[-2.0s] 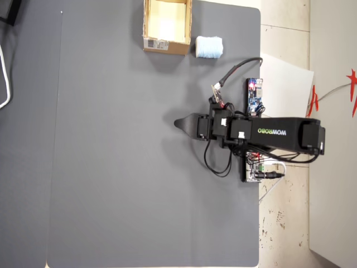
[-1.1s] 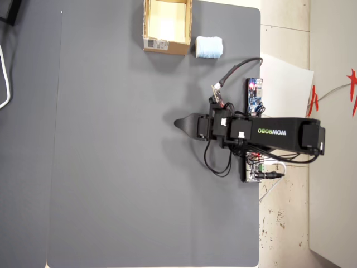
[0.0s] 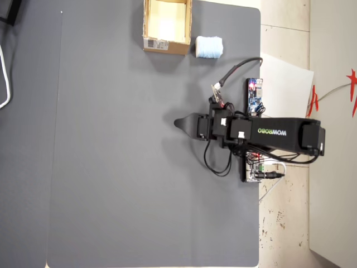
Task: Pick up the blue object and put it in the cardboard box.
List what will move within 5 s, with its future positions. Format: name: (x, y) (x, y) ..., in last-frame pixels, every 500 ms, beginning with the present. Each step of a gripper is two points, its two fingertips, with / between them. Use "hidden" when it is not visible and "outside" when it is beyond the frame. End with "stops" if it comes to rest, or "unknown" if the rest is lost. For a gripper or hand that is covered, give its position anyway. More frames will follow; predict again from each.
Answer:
light blue spool of thread: (209, 47) (209, 47) (209, 47) (209, 47) (209, 47) (209, 46) (210, 41) (210, 40) (208, 26) (196, 16) (174, 12)
black robot gripper: (175, 123)/(177, 123) (176, 117)/(178, 119) (181, 79)/(185, 99) (188, 52)/(192, 81) (197, 33)/(199, 64) (203, 29)/(205, 58) (204, 26)/(206, 54) (205, 30)/(206, 50) (204, 16)/(204, 35) (190, 5)/(192, 24) (175, 1)/(179, 25)

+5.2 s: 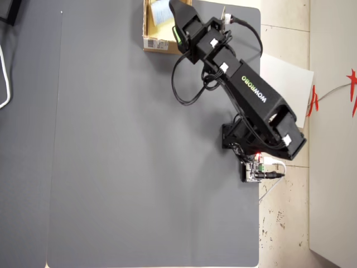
light blue spool of thread: (164, 11) (170, 28) (171, 31) stops
black robot gripper: (171, 1)/(175, 28) (158, 36)/(166, 58) (160, 84)/(166, 95) (166, 119)/(169, 120) (172, 125)/(175, 126) stops

